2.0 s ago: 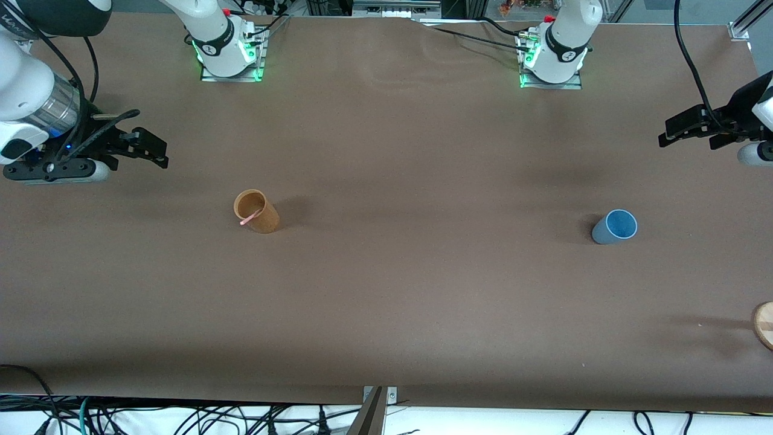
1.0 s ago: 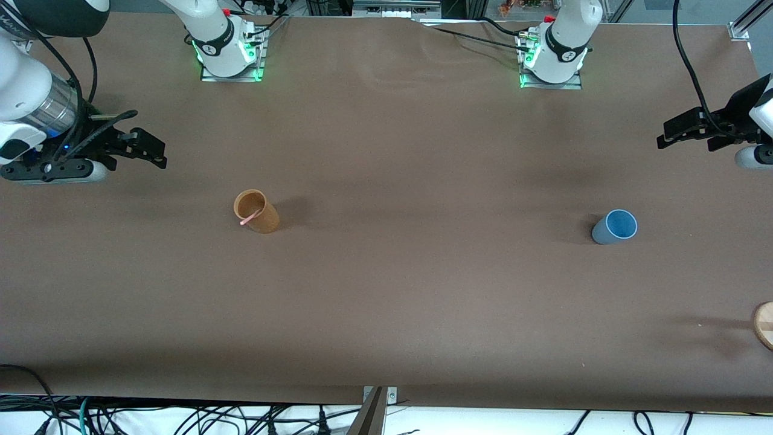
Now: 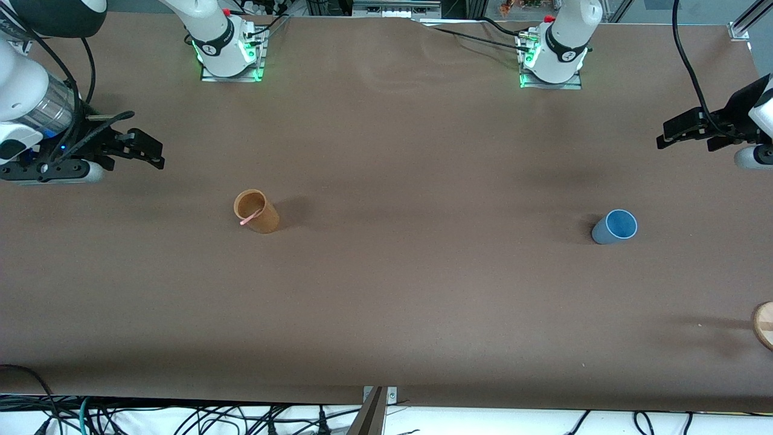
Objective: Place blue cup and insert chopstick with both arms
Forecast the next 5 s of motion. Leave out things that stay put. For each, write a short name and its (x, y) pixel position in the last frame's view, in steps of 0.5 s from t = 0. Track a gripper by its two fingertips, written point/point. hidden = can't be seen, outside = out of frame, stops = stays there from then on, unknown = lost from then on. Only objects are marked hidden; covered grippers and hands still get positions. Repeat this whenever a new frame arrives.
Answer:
pink chopstick: (251, 217) (251, 217) (251, 217) (251, 217) (251, 217) (251, 217) (251, 217) (251, 217) (251, 217) (240, 205) (208, 170)
robot's left gripper: (660, 143)/(706, 146) (660, 143)/(706, 146) (660, 143)/(706, 146) (659, 144)/(706, 146) (657, 147)/(703, 149) (637, 169)/(679, 170) (617, 212)/(657, 212) (599, 231)/(636, 231) (593, 226)/(628, 227) (590, 223)/(625, 225) (586, 223)/(619, 224)
robot's right gripper: (115, 166)/(160, 165) (115, 166)/(160, 165) (118, 168)/(164, 166) (119, 170)/(165, 168) (128, 180)/(172, 179) (197, 199)/(236, 195) (226, 220)/(262, 214) (241, 221)/(259, 218) (248, 221)/(251, 220) (227, 209)/(231, 208) (192, 169)/(197, 168)

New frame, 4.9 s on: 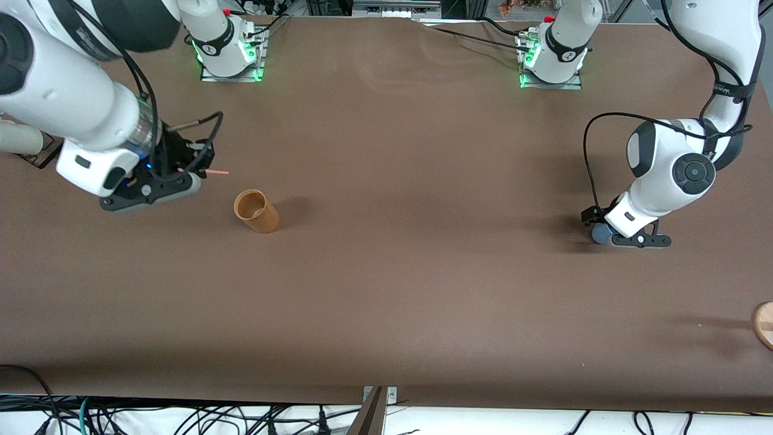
blue cup: (615, 226) (615, 226) (607, 229) (599, 233) (483, 221) (413, 213) stops
pink chopstick: (210, 172) (200, 164) (200, 163) (202, 162) (203, 162) (204, 162) (216, 163) (271, 176) (326, 188) (379, 199) (409, 200)
robot's left gripper: (587, 223)/(621, 224) (592, 224)/(610, 224) (601, 225)/(603, 225) (585, 230)/(587, 230) (478, 216)/(480, 216) (402, 206)/(404, 206) (395, 210)/(401, 210) (386, 201)/(418, 199) (449, 204)/(490, 202) (557, 215)/(599, 208) (639, 196)/(682, 189)
robot's right gripper: (198, 175)/(202, 174) (183, 165)/(187, 164) (183, 164)/(187, 163) (186, 163)/(191, 162) (187, 163)/(192, 161) (188, 163)/(193, 161) (196, 160)/(201, 159) (222, 164)/(226, 163) (293, 191)/(297, 189) (380, 197)/(384, 197) (405, 198)/(408, 197)

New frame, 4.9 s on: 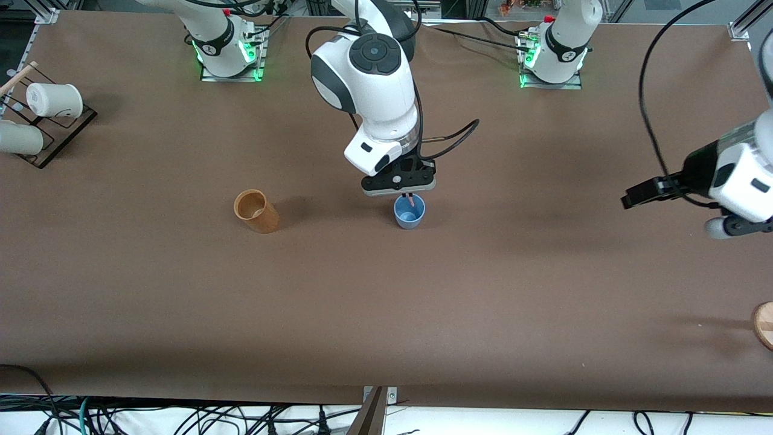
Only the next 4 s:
pink chopstick: (409, 198) (408, 204) (407, 209) (405, 216) stops
robot's left gripper: (622, 203)/(664, 195) (670, 176)/(714, 172) (664, 159)/(710, 157) (649, 154)/(695, 156) stops
robot's right gripper: (405, 194)/(408, 194) (403, 204)/(406, 204) (402, 204)/(406, 204) (374, 205)/(401, 205) (290, 229)/(331, 230) (190, 208)/(234, 206) (135, 150)/(179, 146) stops

